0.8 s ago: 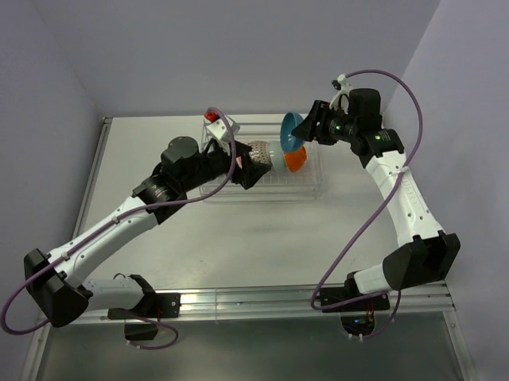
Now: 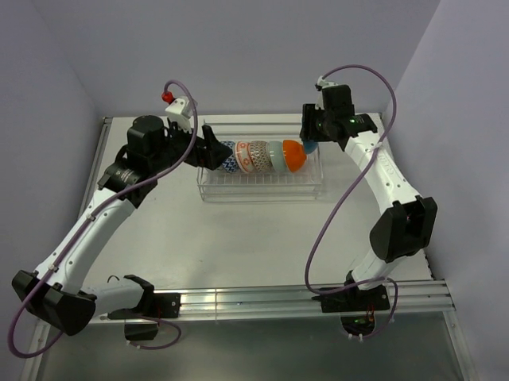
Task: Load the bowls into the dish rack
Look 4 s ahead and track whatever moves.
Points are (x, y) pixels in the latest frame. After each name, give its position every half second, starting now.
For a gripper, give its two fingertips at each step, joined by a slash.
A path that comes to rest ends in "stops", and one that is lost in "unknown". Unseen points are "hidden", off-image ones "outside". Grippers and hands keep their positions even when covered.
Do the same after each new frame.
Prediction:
blue bowl: (310, 139) (307, 144) (307, 150) (307, 152) (306, 153) (306, 155) stops
robot's left gripper: (208, 142)/(232, 150) (202, 142)/(225, 149) (202, 143)/(225, 150) (202, 144)/(225, 150) (202, 144)/(225, 151) (203, 144)/(226, 152) (203, 144)/(226, 152) (202, 147)/(225, 154) (190, 155)/(215, 160)
robot's right gripper: (301, 135)/(317, 135) (298, 142)/(314, 139) (299, 148)/(314, 144) (298, 150)/(313, 146) (298, 150)/(313, 145) (300, 152)/(321, 145) (297, 154)/(317, 147) (287, 148)/(311, 141) (308, 142)/(337, 137)

